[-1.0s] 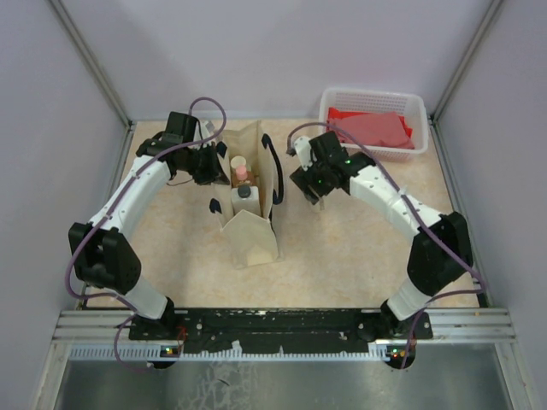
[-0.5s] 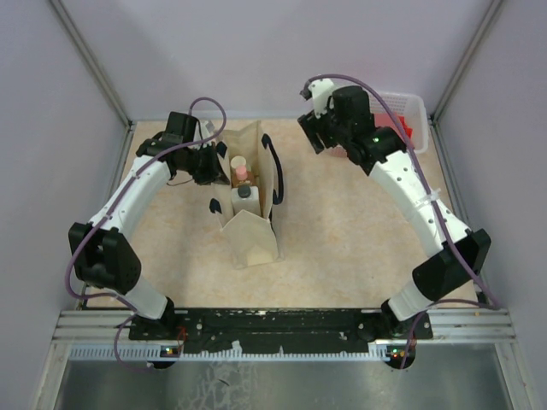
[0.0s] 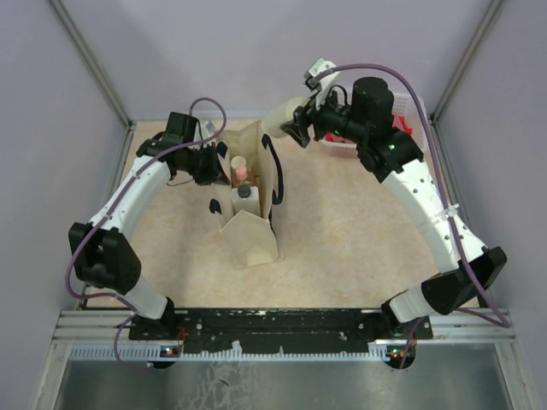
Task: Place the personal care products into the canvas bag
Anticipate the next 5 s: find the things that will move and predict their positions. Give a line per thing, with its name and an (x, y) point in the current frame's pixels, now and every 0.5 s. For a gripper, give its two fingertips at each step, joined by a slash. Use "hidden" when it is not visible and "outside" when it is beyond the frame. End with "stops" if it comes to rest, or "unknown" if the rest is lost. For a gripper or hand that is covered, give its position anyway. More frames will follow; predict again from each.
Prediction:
cream bottle: (285, 117) (271, 151) (260, 171) (256, 195) hidden hidden hidden hidden (251, 228) stops
robot's left gripper: (230, 183)/(230, 183) (230, 183)/(230, 183) (230, 183)/(230, 183) (230, 182)/(230, 182) (230, 182)/(230, 182) (230, 183)/(230, 183) (230, 182)/(230, 182) (230, 182)/(230, 182) (230, 182)/(230, 182) (227, 178)/(227, 178) (206, 166)/(231, 161)
robot's right gripper: (283, 124)/(300, 104) (270, 155)/(282, 135) (261, 176)/(269, 156) (257, 200)/(263, 180) (254, 206)/(259, 186) (249, 219)/(253, 200) (254, 232)/(260, 213) (255, 237)/(261, 217) (249, 230)/(259, 204) (257, 192)/(274, 163) (287, 137)/(317, 116)

